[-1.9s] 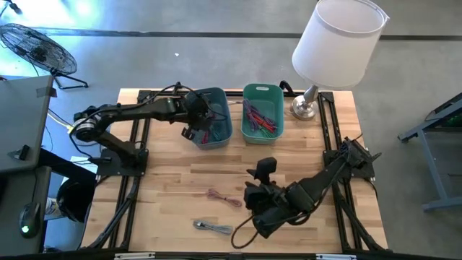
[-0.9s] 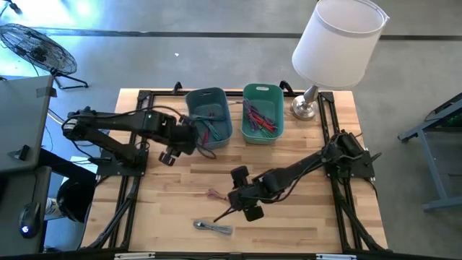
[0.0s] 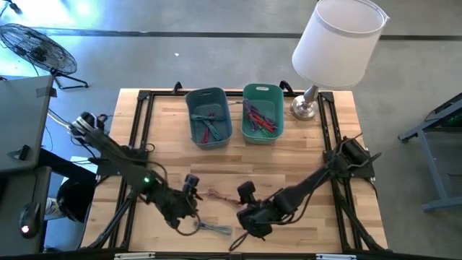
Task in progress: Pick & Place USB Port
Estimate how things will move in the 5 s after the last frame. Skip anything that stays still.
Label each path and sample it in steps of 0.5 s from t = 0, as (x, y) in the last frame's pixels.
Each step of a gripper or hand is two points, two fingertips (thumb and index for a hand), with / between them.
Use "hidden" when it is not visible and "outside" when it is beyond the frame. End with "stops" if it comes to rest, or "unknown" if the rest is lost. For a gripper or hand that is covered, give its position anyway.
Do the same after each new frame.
pink coiled USB cable: (224, 198) (224, 198) (224, 198) (224, 198) (230, 198) (242, 196) (251, 196) (254, 199) (254, 201) (255, 203) (257, 204)
robot's left gripper: (203, 199)/(199, 208) (215, 190)/(211, 198) (217, 192)/(212, 200) (216, 192)/(212, 199) (216, 193)/(216, 193) (232, 186)/(232, 186) (244, 188)/(244, 188) (244, 191)/(244, 191) (245, 193)/(245, 193) (246, 194)/(246, 194) (248, 195)/(248, 195)
robot's right gripper: (242, 214)/(238, 204) (246, 217)/(242, 207) (249, 217)/(245, 207) (248, 217)/(245, 207) (249, 216)/(246, 207) (257, 210)/(258, 207) (261, 210)/(261, 207) (263, 198)/(266, 194) (259, 197)/(262, 192) (260, 200)/(264, 194) (281, 199)/(285, 192)

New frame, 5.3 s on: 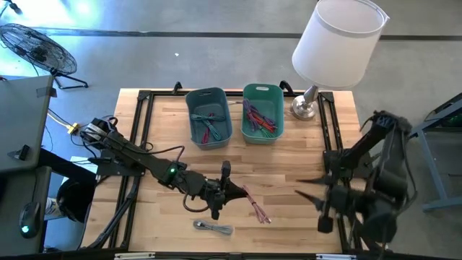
pink coiled USB cable: (257, 205) (256, 204) (256, 202) (257, 200) (256, 195) (254, 188) (257, 160) (261, 121) (257, 118) (256, 121) (256, 123)
robot's left gripper: (248, 195)/(248, 195) (248, 191)/(248, 191) (249, 192)/(249, 192) (251, 188)/(251, 188) (251, 186)/(251, 186) (251, 178)/(250, 182) (242, 158)/(242, 169) (220, 144)/(223, 153) (218, 149)/(219, 158) (217, 152)/(218, 161) (209, 189)/(204, 199)
robot's right gripper: (293, 189)/(295, 181) (282, 202)/(280, 194) (270, 202)/(269, 195) (257, 201)/(257, 194) (254, 196)/(253, 190) (252, 186)/(252, 185) (257, 153)/(257, 153) (262, 125)/(262, 124) (263, 115)/(266, 113) (259, 119)/(267, 112) (249, 146)/(253, 135)

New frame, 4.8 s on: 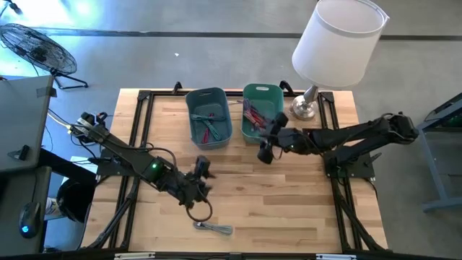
gray coiled USB cable: (213, 227) (213, 227) (213, 227) (213, 227) (213, 227) (213, 227) (213, 227) (213, 227) (213, 227) (214, 226) (221, 206)
robot's left gripper: (217, 176)/(213, 185) (205, 199)/(202, 210) (204, 216)/(203, 226) (207, 219)/(207, 227) (209, 223)/(209, 229) (211, 226)/(211, 233) (212, 221)/(212, 229) (213, 219)/(213, 232) (212, 219)/(209, 231) (213, 215)/(211, 223) (222, 206)/(222, 207)
robot's right gripper: (251, 136)/(256, 126) (250, 157)/(253, 145) (254, 180)/(253, 167) (261, 197)/(258, 184) (266, 207)/(262, 193) (267, 207)/(264, 194) stops

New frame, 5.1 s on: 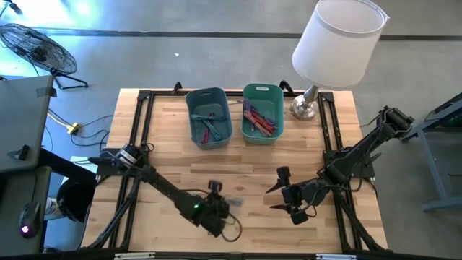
gray coiled USB cable: (223, 202) (228, 154) (214, 119) (212, 126) stops
robot's left gripper: (223, 199)/(223, 200) (225, 150)/(225, 150) (204, 100)/(205, 101) (212, 121)/(212, 123) (205, 116)/(206, 125) (195, 97)/(195, 109) (180, 103)/(180, 117) (162, 116)/(164, 128) (169, 133)/(171, 144) (177, 139)/(177, 151) (178, 145)/(177, 157)
robot's right gripper: (270, 208)/(266, 195) (270, 205)/(267, 192) (270, 201)/(268, 188) (270, 199)/(268, 186) (269, 193)/(268, 180) (265, 162)/(266, 158) (265, 147)/(265, 146) (285, 137)/(285, 137) (295, 145)/(295, 145) (289, 155)/(289, 155) (288, 160)/(288, 160)

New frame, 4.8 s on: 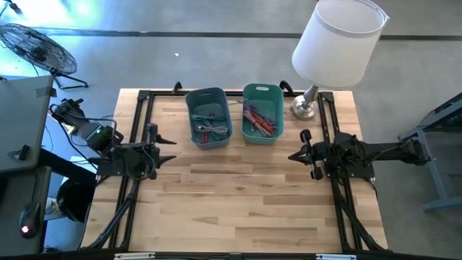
robot's left gripper: (177, 143)/(177, 155) (180, 147)/(180, 159) (181, 148)/(181, 160) (181, 148)/(181, 159) (181, 148)/(181, 159) (183, 147)/(182, 158) (181, 154)/(181, 165) (178, 167)/(176, 179) (179, 180)/(176, 192) (176, 169)/(173, 180) (181, 157)/(179, 168)

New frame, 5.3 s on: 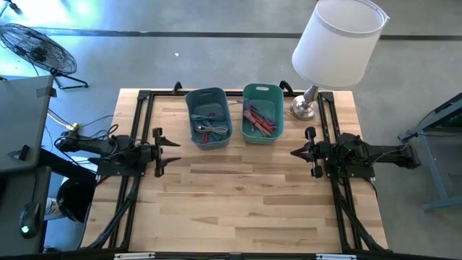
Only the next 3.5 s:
human hand: outside outside outside outside outside (0, 225)/(7, 214) (5, 223)/(14, 212) (12, 220)/(25, 208)
robot's left gripper: (181, 148)/(182, 159) (182, 153)/(181, 164) (183, 154)/(182, 158) (182, 156)/(182, 156) stops

